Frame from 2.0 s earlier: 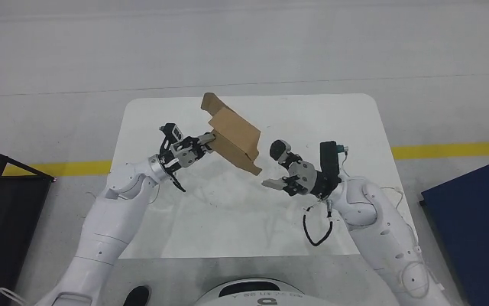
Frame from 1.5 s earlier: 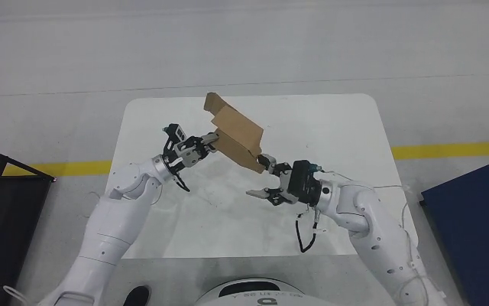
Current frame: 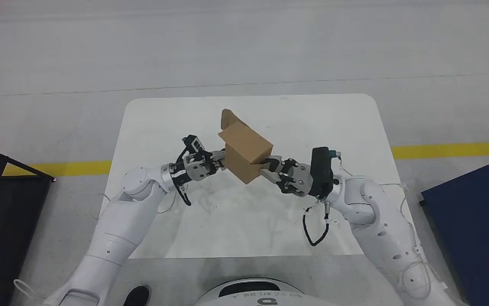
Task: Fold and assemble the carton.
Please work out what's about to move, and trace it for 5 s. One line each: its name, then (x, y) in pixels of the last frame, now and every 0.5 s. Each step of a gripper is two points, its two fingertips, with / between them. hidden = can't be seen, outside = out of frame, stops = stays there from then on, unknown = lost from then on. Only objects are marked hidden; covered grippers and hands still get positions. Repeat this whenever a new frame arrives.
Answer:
brown cardboard carton: (246, 151) (246, 154) (245, 157) (245, 159) (244, 161) (244, 162) (243, 163) stops
robot's left gripper: (232, 153)/(232, 153) (232, 153)/(232, 152) (234, 160)/(234, 159) (236, 162)/(236, 161) (236, 164)/(236, 164) (236, 165)/(236, 165) (234, 163)/(234, 163) (237, 164)/(237, 164) stops
robot's right gripper: (259, 172)/(262, 161) (263, 171)/(271, 149) (261, 180)/(275, 147) (260, 180)/(273, 148) (254, 180)/(268, 150) (252, 180)/(266, 151) (257, 181)/(272, 147) (255, 187)/(271, 150) (251, 185)/(265, 152) stops

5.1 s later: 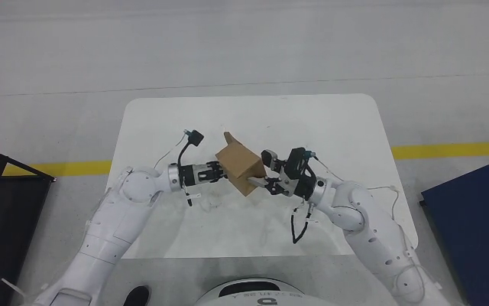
brown cardboard carton: (241, 166) (237, 154) (234, 142) (231, 138) (234, 159) (235, 159) (244, 156) (251, 153) (251, 153) (244, 155) (241, 155)
robot's left gripper: (238, 167)/(238, 167) (238, 169)/(239, 169) (231, 157)/(231, 158) (216, 128)/(217, 129) (200, 135)/(208, 143) (183, 155)/(192, 167) (219, 161)/(230, 174) (242, 149)/(255, 164) (191, 138)/(203, 152) (187, 145)/(197, 159) (187, 145)/(197, 159)
robot's right gripper: (248, 182)/(262, 153) (246, 182)/(261, 154) (268, 178)/(281, 146) (273, 177)/(292, 142) (272, 179)/(292, 141) (264, 172)/(287, 145) (250, 150)/(274, 134) (294, 156)/(312, 144) (265, 146)/(277, 140) (253, 151)/(269, 142) (242, 161)/(261, 150)

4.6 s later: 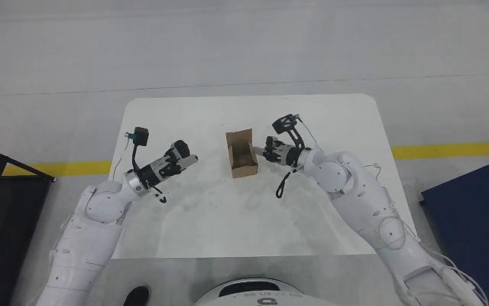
brown cardboard carton: (242, 155) (240, 155) (259, 155) (266, 166) (267, 168) (267, 168) (267, 168) (270, 167) (270, 168) (269, 169) (266, 169)
robot's left gripper: (187, 145)/(197, 159) (187, 145)/(197, 159) (187, 145)/(197, 159) (187, 145)/(197, 159) (217, 158)/(236, 178) (235, 172)/(235, 172) (240, 165)/(255, 172) (250, 166)/(265, 173) (248, 161)/(263, 168) (255, 164)/(266, 170) (256, 167)/(257, 167)
robot's right gripper: (251, 151)/(267, 142) (241, 159)/(257, 150) (268, 150)/(269, 150) (276, 167)/(298, 162) (279, 175)/(295, 158) (277, 170)/(293, 160) (265, 172)/(283, 161) (266, 174)/(283, 163) (267, 176)/(280, 165) (268, 181)/(280, 168) (271, 182)/(282, 169)

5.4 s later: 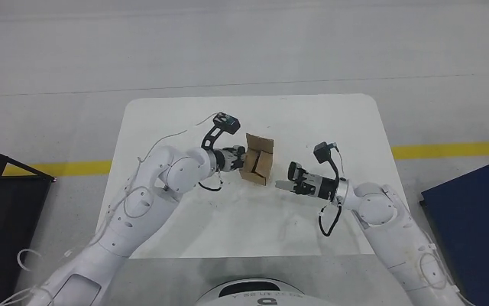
brown cardboard carton: (258, 161) (253, 157) (249, 156) (247, 156) (245, 158) (244, 166) stops
robot's left gripper: (246, 156)/(248, 157) (202, 148)/(233, 163) (198, 108)/(232, 118) (227, 106)/(258, 118) (240, 133)/(258, 142) (235, 140)/(251, 153) (228, 140)/(242, 149) (227, 146)/(242, 159) (227, 146)/(245, 162) stops
robot's right gripper: (277, 185)/(286, 168) (279, 171)/(286, 152) (267, 190)/(274, 166) (255, 190)/(262, 170) (249, 188)/(257, 170) (254, 185)/(260, 167) (254, 219)/(254, 190) (251, 192)/(255, 173) (263, 184)/(264, 163) (257, 193)/(261, 170) (248, 196)/(252, 175)

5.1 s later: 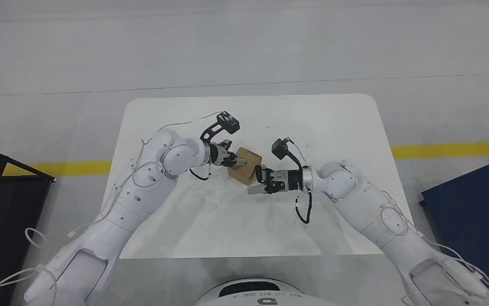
brown cardboard carton: (244, 166) (243, 168) (243, 168) (243, 168) (243, 168) (243, 168) (244, 168) (245, 168) (243, 169) (239, 171) (236, 174)
robot's left gripper: (229, 147)/(247, 165) (230, 148)/(248, 165) (223, 142)/(249, 165) (194, 139)/(221, 159) (202, 147)/(226, 161) (203, 149)/(230, 163) (210, 153)/(235, 169) (207, 151)/(233, 168) (204, 150)/(230, 166) (203, 148)/(230, 164) (190, 142)/(219, 155)
robot's right gripper: (249, 192)/(253, 172) (246, 195)/(252, 175) (254, 191)/(257, 170) (249, 178)/(261, 155) (239, 177)/(265, 151) (230, 186)/(261, 154) (228, 174)/(249, 155) (241, 159)/(241, 159) (252, 168)/(269, 152) (251, 184)/(266, 159) (247, 232)/(246, 193)

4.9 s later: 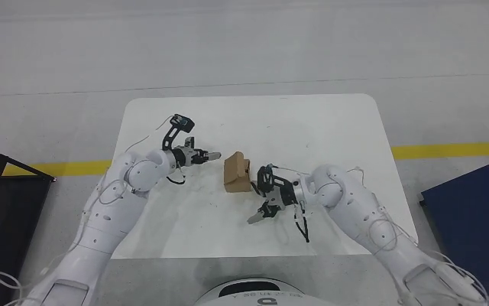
robot's left gripper: (193, 143)/(222, 156) (199, 141)/(225, 164) (208, 146)/(233, 170) (208, 146)/(233, 169) (208, 146)/(233, 169) (208, 147)/(233, 170) (210, 148)/(235, 171) (218, 157)/(232, 172) (221, 161)/(233, 173) (221, 160)/(233, 176) (225, 164)/(235, 178)
robot's right gripper: (249, 224)/(250, 188) (259, 207)/(257, 172) (268, 186)/(276, 156) (252, 178)/(272, 152) (247, 182)/(266, 154) (243, 184)/(261, 156) (241, 185)/(260, 156) (242, 184)/(261, 155) (242, 184)/(263, 155) (241, 183)/(262, 154) (236, 185)/(256, 156)

